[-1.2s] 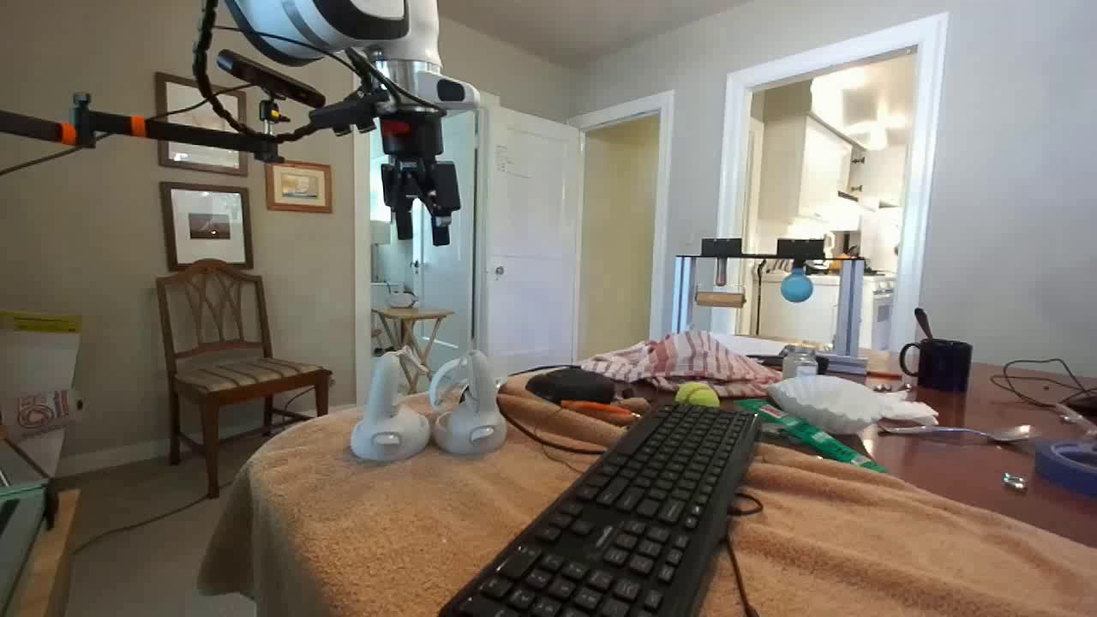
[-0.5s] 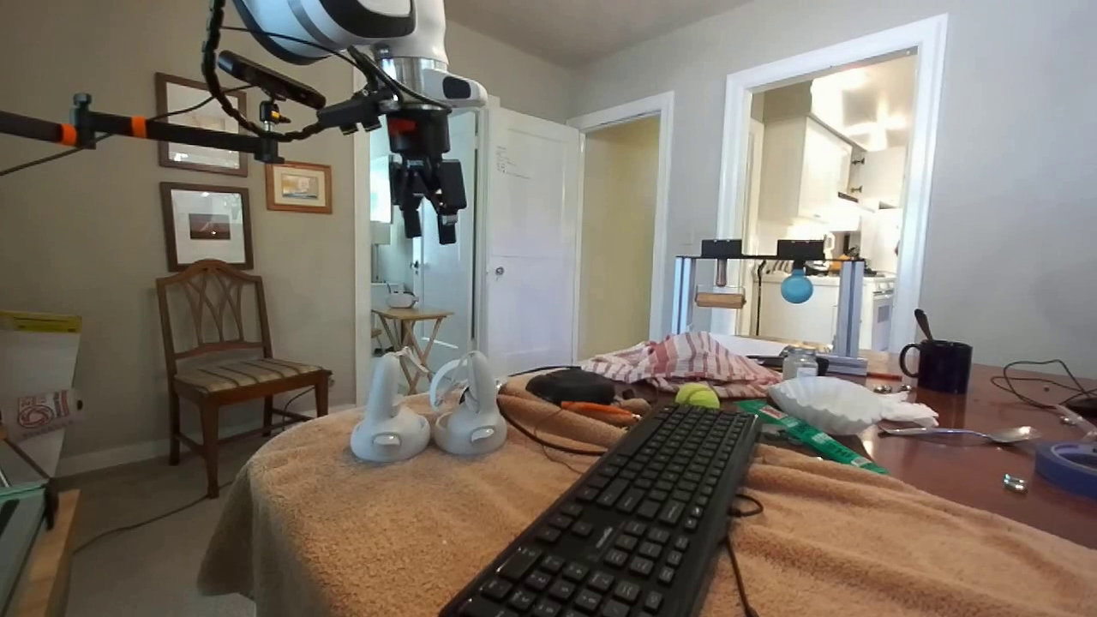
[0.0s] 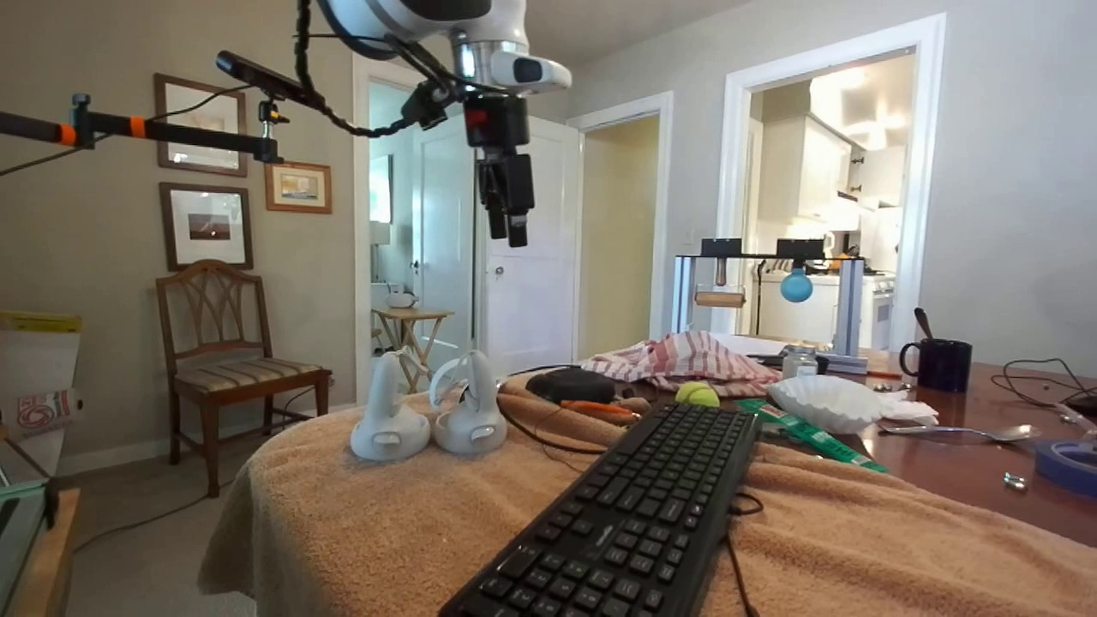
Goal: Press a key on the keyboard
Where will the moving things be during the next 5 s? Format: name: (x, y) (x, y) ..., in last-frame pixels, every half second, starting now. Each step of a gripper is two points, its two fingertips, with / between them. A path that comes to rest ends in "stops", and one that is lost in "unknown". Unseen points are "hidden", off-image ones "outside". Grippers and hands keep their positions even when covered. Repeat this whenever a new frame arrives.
gripper: (521, 245)/(501, 238) (575, 294)/(574, 290) (615, 333)/(615, 333) (658, 361)/(658, 361) (666, 361)/(666, 361) (697, 395)/(697, 394) (690, 423)/(691, 423) (693, 431)/(693, 431) stops

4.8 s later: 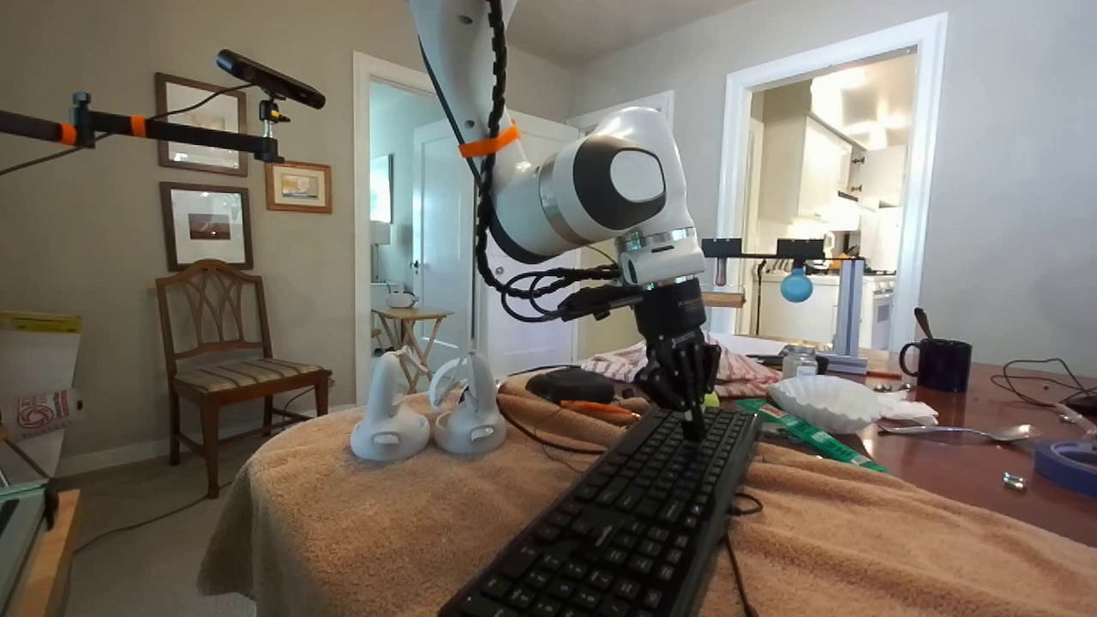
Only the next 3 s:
gripper: (696, 436)/(696, 436) (698, 438)/(698, 438) (701, 444)/(701, 443) (702, 435)/(703, 435) (687, 402)/(687, 401) (649, 358)/(655, 356) (628, 300)/(634, 304)

